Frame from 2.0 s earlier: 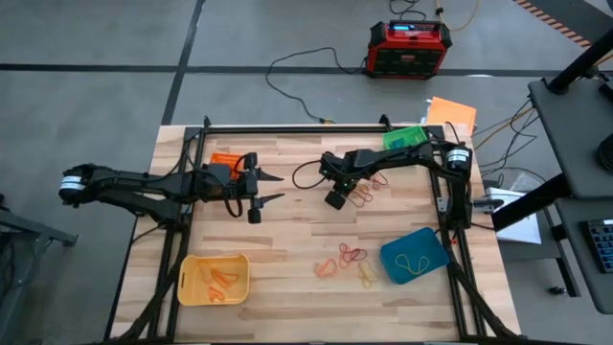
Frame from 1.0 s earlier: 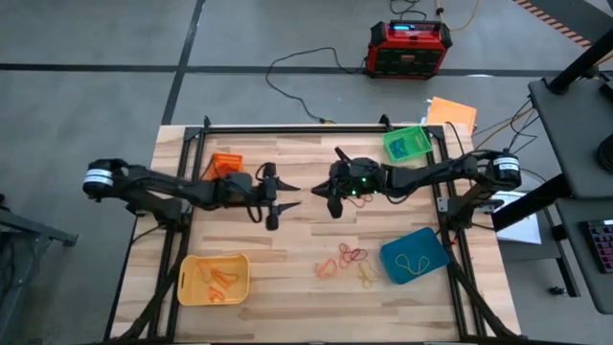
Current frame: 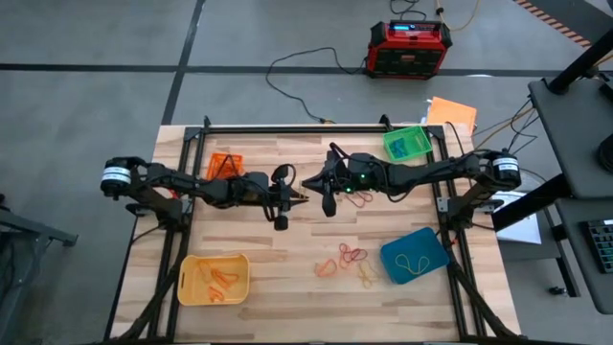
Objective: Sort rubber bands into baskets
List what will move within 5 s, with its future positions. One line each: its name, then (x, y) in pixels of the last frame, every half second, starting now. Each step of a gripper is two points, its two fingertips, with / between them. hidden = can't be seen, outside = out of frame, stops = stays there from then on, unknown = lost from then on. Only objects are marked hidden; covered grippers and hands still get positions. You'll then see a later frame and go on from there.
yellow rubber band: (303, 191) (299, 193) (291, 184) (291, 183) (299, 188) hidden hidden hidden hidden (412, 249) (411, 252)
robot's left gripper: (308, 199)/(309, 200) (305, 196)/(305, 196) (298, 187)/(298, 187) (302, 186)/(302, 186) (295, 181)/(297, 190) (283, 170)/(287, 186) (280, 164)/(284, 180) (279, 164)/(284, 179) (283, 166)/(287, 181) stops
robot's right gripper: (302, 183)/(302, 183) (306, 178)/(308, 174) (300, 195)/(301, 182) (283, 195)/(283, 183) (286, 188)/(286, 188) (341, 201)/(341, 201) (397, 240)/(397, 240) (418, 250)/(418, 250) (433, 246)/(433, 246) (426, 247)/(429, 243) (404, 233)/(409, 225)

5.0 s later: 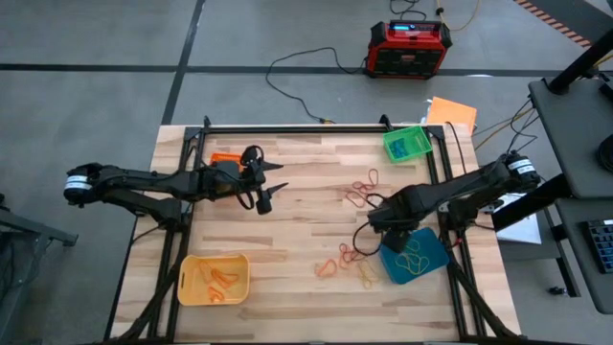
red rubber band: (359, 198) (359, 198) (359, 198) (359, 198) (360, 198) (355, 198) (332, 193) (308, 189) (302, 192) (300, 194) (293, 188)
robot's left gripper: (284, 167)/(288, 182) (275, 187)/(276, 202) (268, 185)/(269, 201) (261, 179)/(262, 195) (265, 181)/(265, 198) (267, 185)/(268, 201) (272, 182)/(273, 198) (284, 178)/(287, 199) (298, 188)/(297, 210) (306, 178)/(310, 199) (312, 192)/(312, 200)
robot's right gripper: (404, 233)/(409, 225) (360, 206)/(364, 198) (353, 196)/(358, 189) (351, 205)/(355, 198) (346, 203)/(346, 202) (332, 198)/(332, 198) (313, 188)/(313, 188) (305, 187)/(305, 187) (298, 187)/(298, 187) (297, 185)/(297, 185) (298, 176)/(298, 176)

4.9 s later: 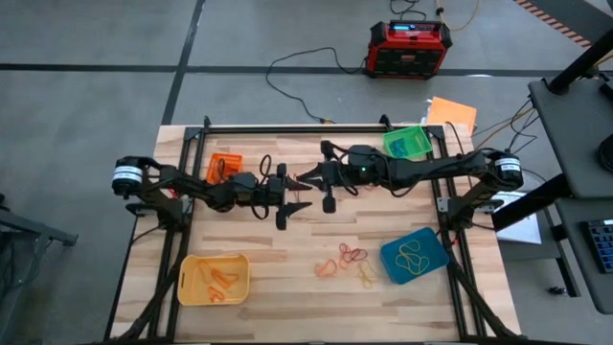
red rubber band: (296, 189) (282, 184) (269, 178) hidden hidden (226, 177) hidden hidden hidden (226, 173) (226, 173)
robot's left gripper: (312, 189)/(312, 203) (309, 195)/(309, 195) (286, 178)/(286, 178) (243, 168)/(243, 168) (230, 166)/(230, 166) (223, 164)/(227, 167) (240, 161)/(247, 169) (269, 181)/(270, 192) (279, 193)/(279, 205) (278, 203)/(277, 215) (277, 213)/(275, 224)
robot's right gripper: (297, 178)/(297, 178) (301, 173)/(301, 171) (305, 171)/(307, 163) (306, 172)/(308, 163) (308, 175)/(310, 167) (308, 175)/(310, 167) (327, 168)/(332, 162) (344, 195)/(347, 190) (348, 234)/(349, 229) (352, 248)/(354, 241) (350, 249)/(352, 242)

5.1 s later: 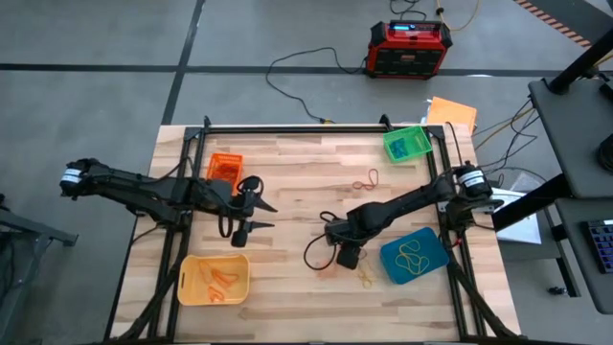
orange rubber band: hidden hidden hidden hidden (290, 218) (286, 211) (285, 210) (282, 220) hidden (221, 281) (221, 281)
robot's left gripper: (277, 213)/(274, 225) (275, 215)/(273, 227) (276, 215)/(274, 227) (283, 219)/(281, 231) (290, 208)/(291, 219) (294, 208)/(296, 219) (295, 214)/(295, 214) (286, 223)/(286, 223) (227, 266)/(227, 266) (213, 274)/(213, 275) (211, 274)/(212, 279)
robot's right gripper: (348, 249)/(351, 242) (347, 253)/(348, 248) (347, 249)/(347, 249) (321, 229)/(321, 229) (290, 214)/(290, 214) (286, 207)/(286, 207) (286, 205)/(286, 205) (298, 204)/(298, 197) (303, 203)/(303, 193) (302, 203)/(302, 192) (305, 199)/(305, 187)

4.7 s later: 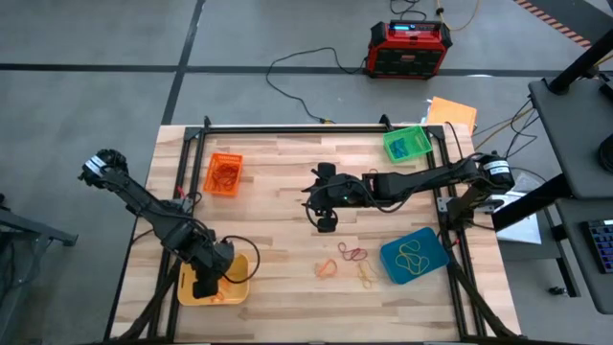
red rubber band: (367, 181) (367, 181) (367, 181) (367, 181) (367, 181) (367, 181) (346, 188) (295, 205) (292, 207) (291, 207) hidden
robot's left gripper: (213, 275)/(213, 275) (217, 269)/(217, 278) (259, 223)/(257, 232) (272, 207)/(271, 215) (270, 197)/(269, 205) (270, 214)/(267, 223) (275, 205)/(274, 213) (277, 198)/(277, 212) (291, 203)/(290, 220) (303, 212)/(302, 217) (291, 212)/(291, 212)
robot's right gripper: (302, 202)/(302, 192) (312, 197)/(312, 185) (350, 185)/(354, 174) (365, 179)/(371, 170) (360, 187)/(365, 178) (359, 190)/(361, 188) (332, 197)/(332, 197) (294, 201)/(294, 201) (290, 202)/(290, 202) (291, 202)/(291, 202) (290, 196)/(290, 192)

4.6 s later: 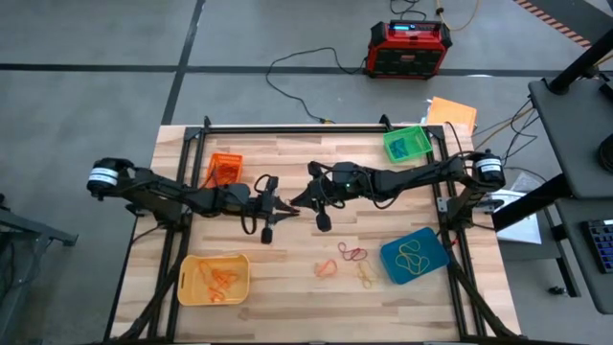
red rubber band: (291, 207) hidden hidden hidden (224, 178) hidden hidden hidden (224, 176) stops
orange rubber band: (326, 268) (326, 268) (326, 268) (326, 268) (326, 268) (326, 268) (326, 268) (326, 268) (326, 268) (326, 268) (318, 258)
robot's left gripper: (300, 214)/(300, 215) (288, 209)/(288, 209) (240, 169)/(240, 169) (224, 168)/(224, 168) (221, 167)/(223, 169) (227, 161)/(233, 168) (260, 175)/(264, 185) (269, 195)/(270, 206) (269, 203)/(270, 214) (270, 205)/(271, 216) (274, 209)/(275, 220)
robot's right gripper: (290, 202)/(290, 202) (290, 191)/(291, 185) (295, 187)/(297, 178) (297, 186)/(298, 177) (298, 188)/(300, 179) (310, 198)/(312, 189) (330, 228)/(330, 217) (332, 248)/(331, 236) (332, 263)/(330, 252) (330, 265)/(329, 257) (324, 255)/(324, 255)

